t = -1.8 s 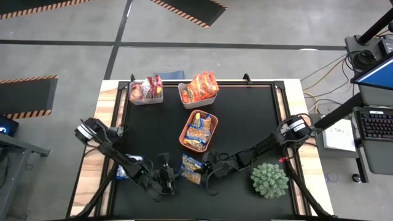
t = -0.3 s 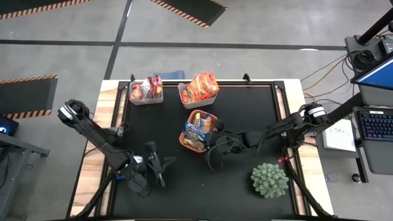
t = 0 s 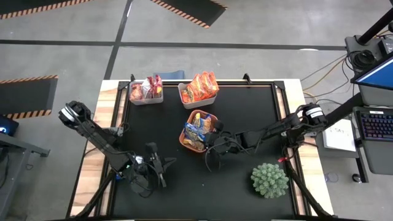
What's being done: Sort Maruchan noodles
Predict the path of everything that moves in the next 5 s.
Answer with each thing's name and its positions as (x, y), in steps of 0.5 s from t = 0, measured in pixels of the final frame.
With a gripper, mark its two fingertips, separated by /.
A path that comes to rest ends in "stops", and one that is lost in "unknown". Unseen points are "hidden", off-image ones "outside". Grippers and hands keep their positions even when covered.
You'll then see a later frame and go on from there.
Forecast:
blue noodle packet: (130, 167) (130, 167) (130, 167) (130, 167) (130, 167) (130, 167) (130, 167) (130, 167) (130, 166) (148, 169) (193, 175)
left gripper: (177, 160)/(174, 158) (177, 158)/(175, 157) (177, 158)/(175, 157) (176, 157)/(173, 156) (171, 158)/(168, 157) (151, 165)/(142, 159) (145, 168)/(135, 158) (143, 166)/(134, 158) (141, 164)/(135, 159) (148, 167)/(143, 163) (167, 177)/(161, 171)
right gripper: (197, 140)/(197, 138) (196, 142)/(196, 140) (196, 142)/(196, 140) (196, 144)/(196, 138) (197, 148)/(197, 141) (202, 157)/(201, 150) stops

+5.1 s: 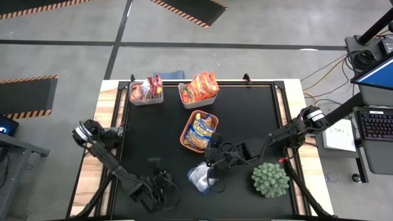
blue noodle packet: (202, 177) (213, 173) (214, 174) (214, 173) (214, 173) (215, 171) (216, 170) (215, 171) (204, 178) (204, 180) (202, 177)
left gripper: (171, 179)/(165, 173) (174, 180)/(168, 175) (179, 180)/(172, 175) (181, 180)/(174, 175) (182, 181)/(174, 176) (182, 182)/(174, 177) (183, 180)/(175, 176) (185, 177)/(178, 174) (188, 184)/(182, 178) (194, 187)/(191, 180) (194, 184)/(192, 180)
right gripper: (203, 158)/(202, 150) (211, 173)/(211, 163) (213, 179)/(215, 169) (213, 180)/(218, 173) (211, 178)/(220, 174) (211, 175)/(219, 173) (212, 173)/(217, 172) (212, 173)/(215, 172) (204, 181)/(205, 179) (202, 183)/(203, 181) (203, 179)/(204, 177)

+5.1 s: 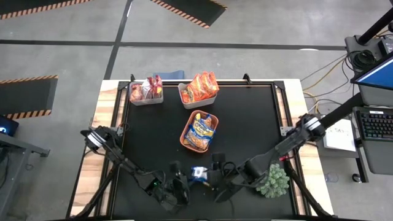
blue noodle packet: (201, 176) (201, 171) (199, 162) (196, 152) (196, 139) (198, 131) stops
left gripper: (194, 182)/(192, 179) (196, 175)/(194, 173) (194, 166)/(190, 162) (191, 157)/(186, 152) (189, 147)/(183, 141) (188, 140)/(182, 132) (185, 137)/(181, 129) (184, 140)/(179, 134) stops
right gripper: (204, 177)/(204, 175) (210, 171)/(210, 168) (206, 161)/(206, 158) (201, 150)/(201, 148) (200, 138)/(200, 135) (199, 131)/(199, 129) (197, 131)/(197, 129) (197, 131)/(197, 129) (197, 132)/(197, 129) (197, 134)/(197, 130) (197, 136)/(197, 131)

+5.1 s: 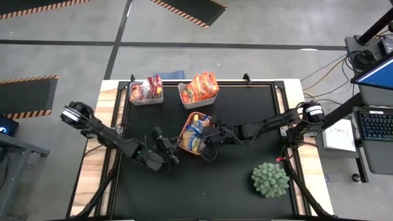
left gripper: (181, 141)/(179, 136) (167, 132)/(166, 129) (157, 126)/(156, 123) (156, 125)/(154, 122) stops
right gripper: (197, 137)/(197, 131) (211, 133)/(211, 129) (224, 129)/(224, 127) (235, 131)/(234, 127) (245, 132)/(245, 128) (251, 135)/(251, 131) (251, 136)/(251, 133) (249, 137)/(249, 134) stops

